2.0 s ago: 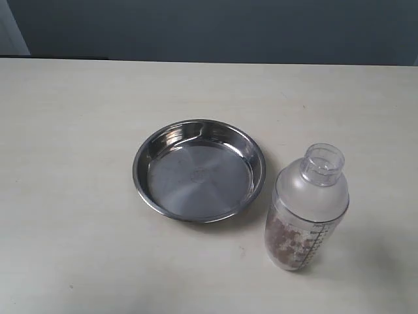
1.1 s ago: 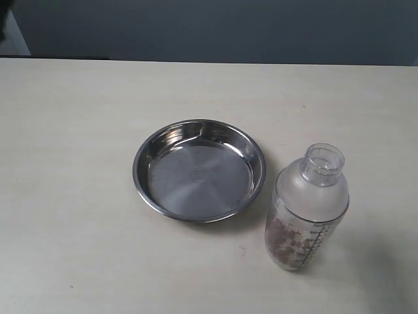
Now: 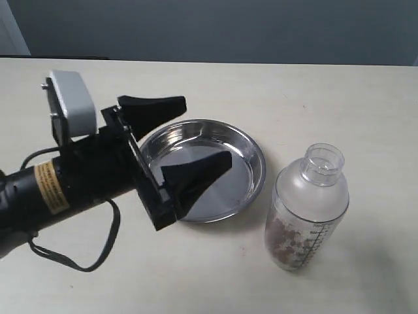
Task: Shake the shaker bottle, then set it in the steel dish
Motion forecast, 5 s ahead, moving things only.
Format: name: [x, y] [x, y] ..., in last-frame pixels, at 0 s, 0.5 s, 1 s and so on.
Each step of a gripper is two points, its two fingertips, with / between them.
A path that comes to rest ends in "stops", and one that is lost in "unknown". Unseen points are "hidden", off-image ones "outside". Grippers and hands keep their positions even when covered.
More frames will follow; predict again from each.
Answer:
clear plastic shaker bottle: [306, 209] [306, 209] [306, 209] [306, 209] [306, 209] [306, 207] [305, 204] [306, 198] [310, 163] [313, 128] [227, 41]
black two-finger gripper: [185, 104]/[231, 160] [295, 95]/[342, 161] [312, 126]/[351, 188] [313, 158]/[348, 222] [310, 178]/[339, 239] [310, 183]/[338, 241] [310, 182]/[337, 238] [311, 178]/[338, 233] [312, 148]/[342, 198] [313, 118]/[345, 163] [229, 13]/[268, 39]

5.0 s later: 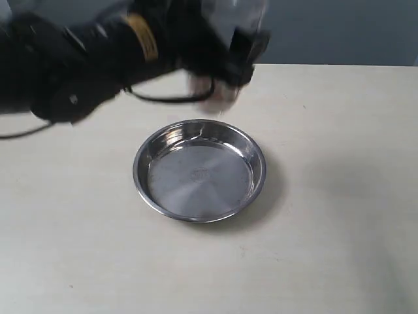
clear plastic shaker bottle: [227, 41] [198, 97] [206, 31] [201, 59] [196, 87] [190, 115] [209, 63] [191, 83] [172, 91] [205, 117] [213, 95]
black two-finger gripper: [229, 13]/[268, 39] [196, 84]/[232, 113] [206, 0]/[253, 12] [198, 35]/[243, 51] [190, 70]/[232, 91] [183, 105]/[221, 131] [204, 56]/[250, 83] [187, 77]/[231, 101] [164, 86]/[208, 100] [199, 107]/[240, 134] [209, 82]/[251, 107]

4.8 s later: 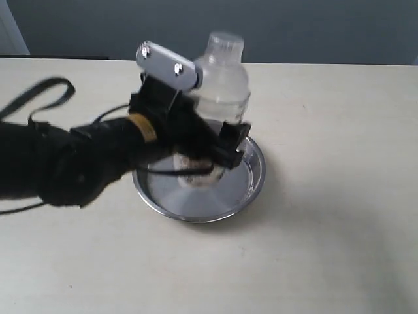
clear plastic shaker bottle: [214, 111] [211, 72] [210, 49] [203, 74] [198, 82] [212, 37] [221, 28] [205, 75] [205, 69] [209, 45] [204, 47]
black two-finger gripper: [210, 101]/[250, 127] [206, 53]/[252, 76] [206, 27]/[256, 51] [202, 58]/[248, 85] [196, 63]/[240, 87] [211, 7]/[262, 24] [227, 1]/[278, 7] [206, 58]/[251, 77] [204, 50]/[248, 75] [206, 18]/[255, 40] [201, 17]/[251, 39]

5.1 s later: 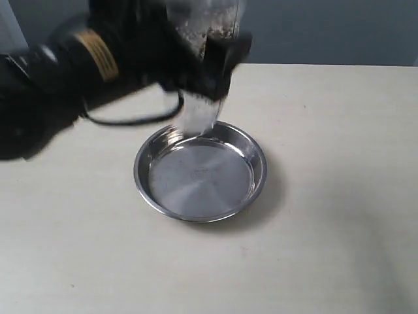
clear plastic shaker bottle: [203, 48] [192, 105] [202, 38] [199, 80] [197, 102] [193, 73] [190, 44] [187, 16] [195, 66] [201, 111] [199, 121]
black two-finger gripper: [200, 18]/[251, 41] [193, 93]/[230, 124] [204, 1]/[253, 24] [197, 64]/[238, 92] [199, 88]/[237, 118] [192, 58]/[234, 78] [186, 29]/[231, 39] [180, 0]/[229, 0] [188, 53]/[233, 63] [194, 99]/[237, 119] [192, 107]/[232, 124]

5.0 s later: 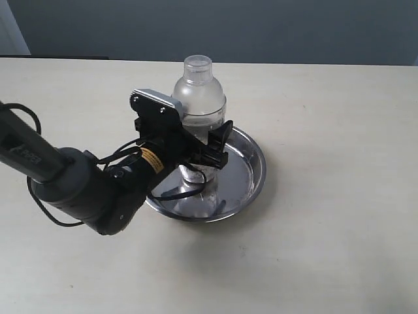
black two-finger gripper: [192, 107]/[232, 124] [194, 109]/[233, 126] [192, 107]/[236, 126] [185, 98]/[240, 120] [159, 66]/[218, 84] [120, 19]/[178, 28] [73, 0]/[117, 10] [21, 0]/[41, 17] outside outside outside

